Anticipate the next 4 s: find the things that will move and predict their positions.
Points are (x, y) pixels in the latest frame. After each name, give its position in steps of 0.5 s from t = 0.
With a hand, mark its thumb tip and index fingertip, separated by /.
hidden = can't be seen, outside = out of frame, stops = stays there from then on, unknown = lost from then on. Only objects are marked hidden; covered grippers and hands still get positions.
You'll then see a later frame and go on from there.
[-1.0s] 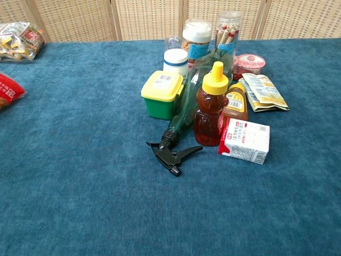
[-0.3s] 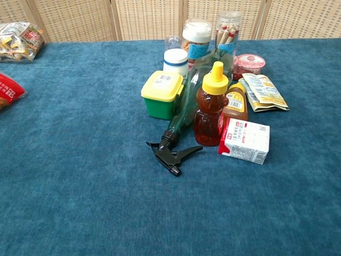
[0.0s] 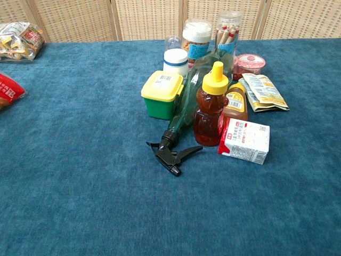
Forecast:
honey bear bottle with yellow cap: (211, 107) (211, 107) (211, 107) (211, 107) (210, 108) (206, 112) (204, 109) (228, 91) (247, 70)
white and red carton: (245, 140) (245, 140) (245, 140) (245, 140) (245, 140) (246, 141) (247, 142) (251, 142) (257, 141)
five-fingered robot hand: outside (292, 102)/(285, 44) (256, 95)/(256, 43) (217, 106)/(220, 55) (197, 110)/(205, 60) (188, 104)/(203, 53) (186, 99)/(203, 58) (212, 74)/(232, 46) (235, 49)/(257, 20)

